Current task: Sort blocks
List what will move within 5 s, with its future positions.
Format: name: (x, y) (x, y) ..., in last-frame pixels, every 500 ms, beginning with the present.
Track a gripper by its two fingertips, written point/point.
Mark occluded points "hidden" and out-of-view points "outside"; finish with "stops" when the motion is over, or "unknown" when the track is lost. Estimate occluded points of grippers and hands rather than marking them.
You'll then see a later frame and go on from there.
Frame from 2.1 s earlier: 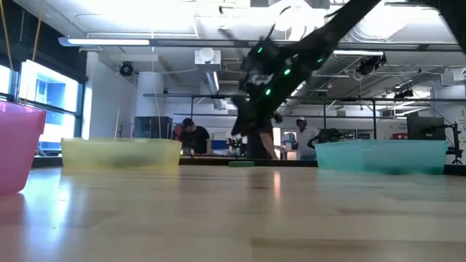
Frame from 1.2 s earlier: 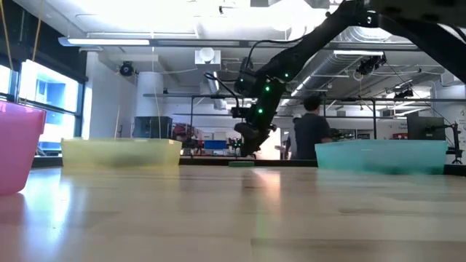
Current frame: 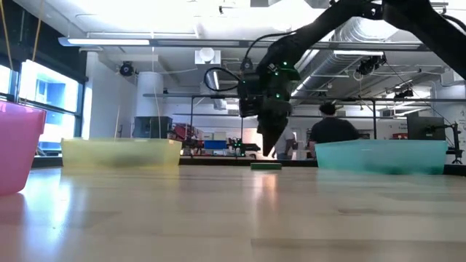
green block: (266, 167) (266, 167) (266, 167) (269, 166) (301, 119) (333, 72) (373, 135) hidden hidden hidden hidden
robot's right gripper: (268, 153)/(268, 153) (260, 153)/(259, 153) (269, 166)/(268, 164) (276, 171)/(275, 170) (276, 100)/(275, 100) (331, 71)/(333, 71) (372, 133)/(374, 133) (378, 157)/(381, 157) (380, 160)/(386, 160) (374, 134)/(382, 133) (389, 52)/(394, 62)

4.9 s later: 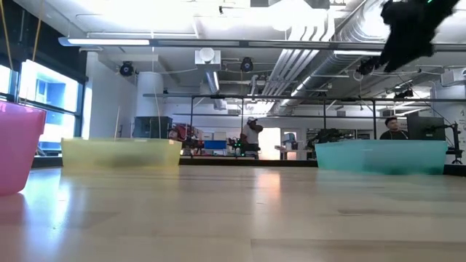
robot's left gripper: outside outside outside (165, 28)/(174, 10) (174, 39)/(179, 24) (134, 64)/(133, 50) (130, 82)/(129, 71) (129, 90)/(129, 83) (129, 89)/(128, 84) (128, 82)/(127, 76) (126, 70)/(124, 61)
robot's right gripper: (379, 72)/(385, 78) (433, 14)/(424, 36) (401, 9)/(384, 33) (392, 25)/(375, 46) (395, 31)/(374, 50) (390, 48)/(371, 65) (378, 57)/(365, 72) stops

